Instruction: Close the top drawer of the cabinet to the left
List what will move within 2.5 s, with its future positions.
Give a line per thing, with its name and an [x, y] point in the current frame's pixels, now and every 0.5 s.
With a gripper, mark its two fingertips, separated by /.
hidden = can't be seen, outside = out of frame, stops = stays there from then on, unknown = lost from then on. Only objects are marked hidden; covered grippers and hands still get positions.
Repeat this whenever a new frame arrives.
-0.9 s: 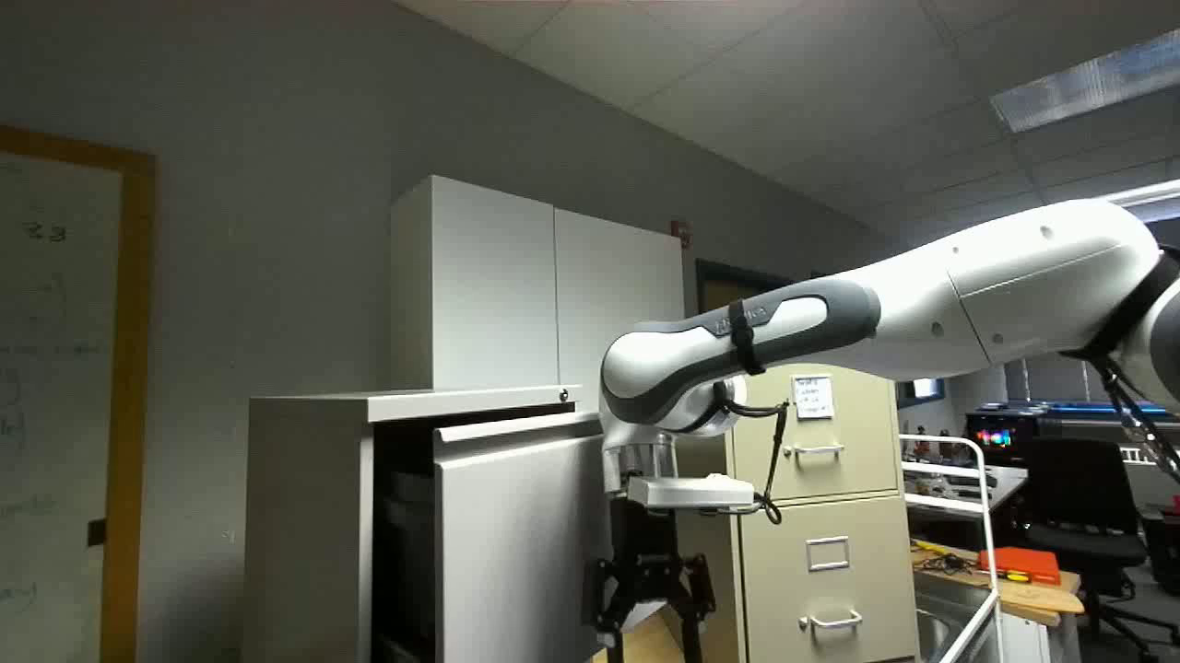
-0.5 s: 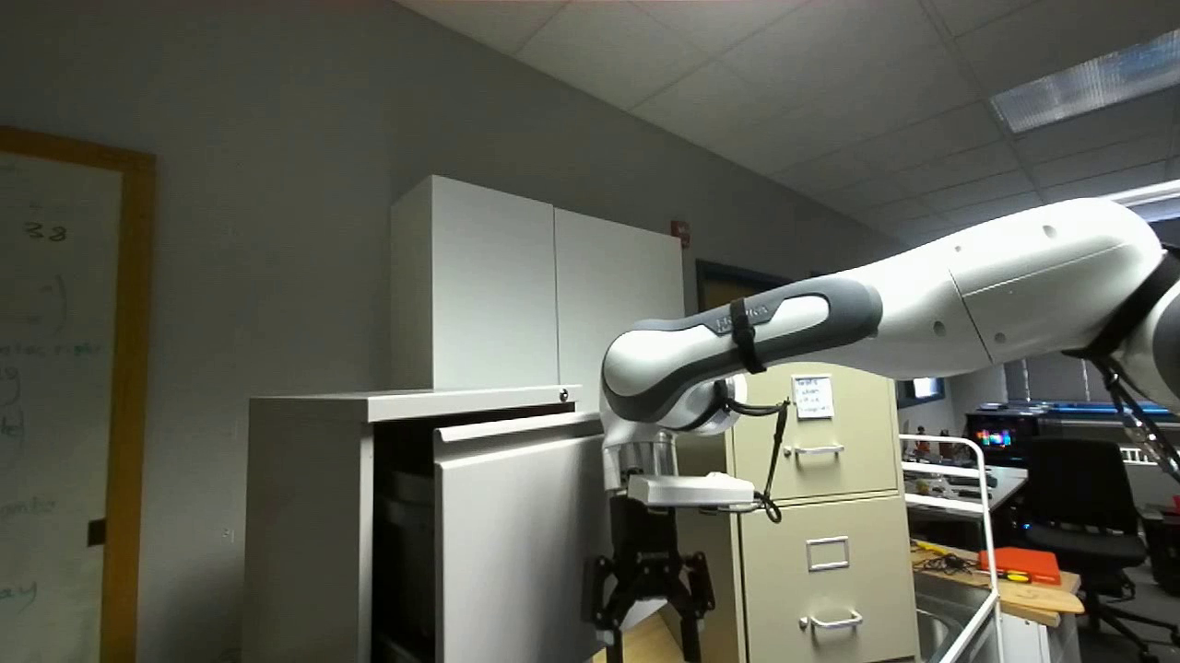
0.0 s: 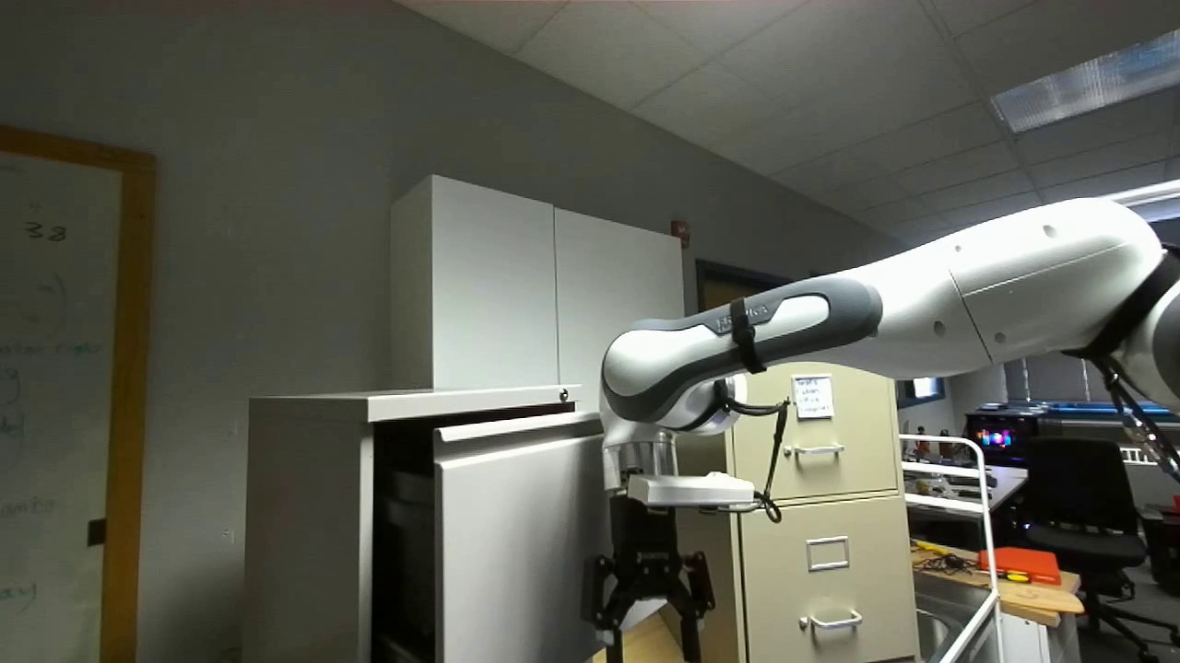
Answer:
gripper: [692, 661]/outside [691, 661]/outside outside [592, 610]/[561, 608] [556, 533]/[555, 533] [563, 493]/[560, 490]

